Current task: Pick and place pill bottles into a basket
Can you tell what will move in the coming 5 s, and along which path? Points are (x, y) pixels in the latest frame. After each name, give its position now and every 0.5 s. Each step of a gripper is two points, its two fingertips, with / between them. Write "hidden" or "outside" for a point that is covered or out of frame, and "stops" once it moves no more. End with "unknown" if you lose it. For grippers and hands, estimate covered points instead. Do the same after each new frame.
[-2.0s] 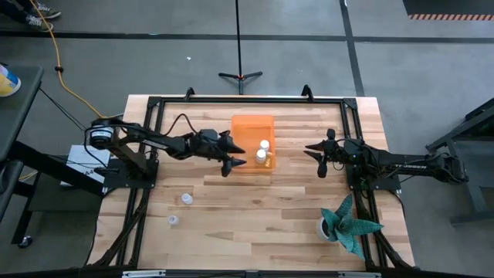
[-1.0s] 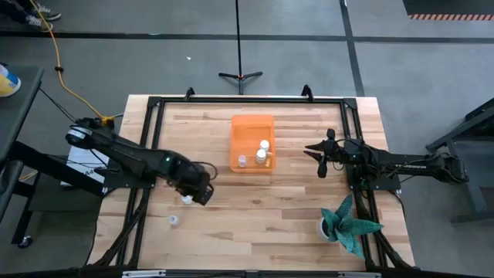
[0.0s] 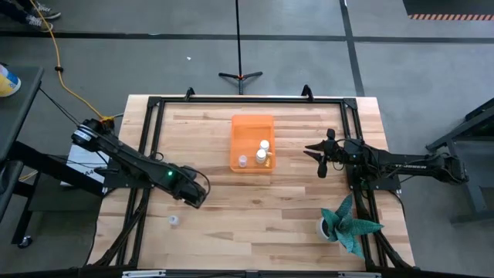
white pill bottle: hidden hidden hidden (235, 148) hidden hidden hidden hidden hidden (242, 141) (242, 141)
robot's left gripper: (182, 192)/(192, 198) (182, 195)/(192, 201) (184, 195)/(190, 200) (229, 154)/(232, 162) (240, 128)/(242, 136) (240, 132)/(243, 140) (238, 137)/(240, 145) (235, 136)/(239, 146) (214, 146)/(221, 156) (194, 191)/(201, 201) (172, 214)/(181, 224)

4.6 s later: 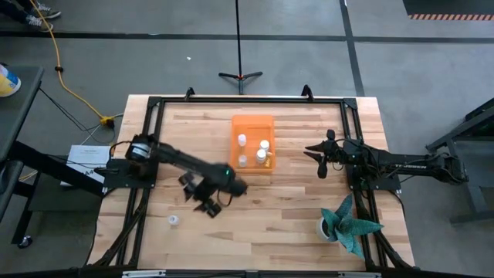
white pill bottle: (174, 221) (174, 221) (174, 221) hidden hidden hidden (202, 181) (206, 179) (248, 157) (259, 124) (255, 126)
robot's left gripper: (186, 200)/(194, 210) (173, 216)/(182, 225) (169, 218)/(178, 226) (168, 217)/(177, 226) (195, 194)/(200, 204) (206, 176)/(210, 187) (203, 175)/(207, 186) (208, 177)/(211, 185) (250, 150)/(252, 159) (262, 121)/(264, 129) (258, 123)/(260, 131)

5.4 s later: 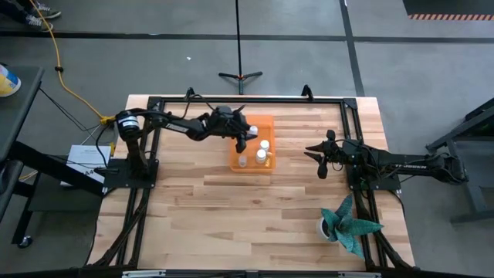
robot's left gripper: (256, 129)/(258, 136) (257, 127)/(259, 135) (257, 124)/(259, 131) (251, 120)/(254, 127) (250, 119)/(254, 127) (250, 116)/(255, 126) (241, 144)/(240, 145) (213, 155)/(213, 156) (202, 158)/(202, 160) (195, 159)/(195, 161) (193, 161)/(194, 163)

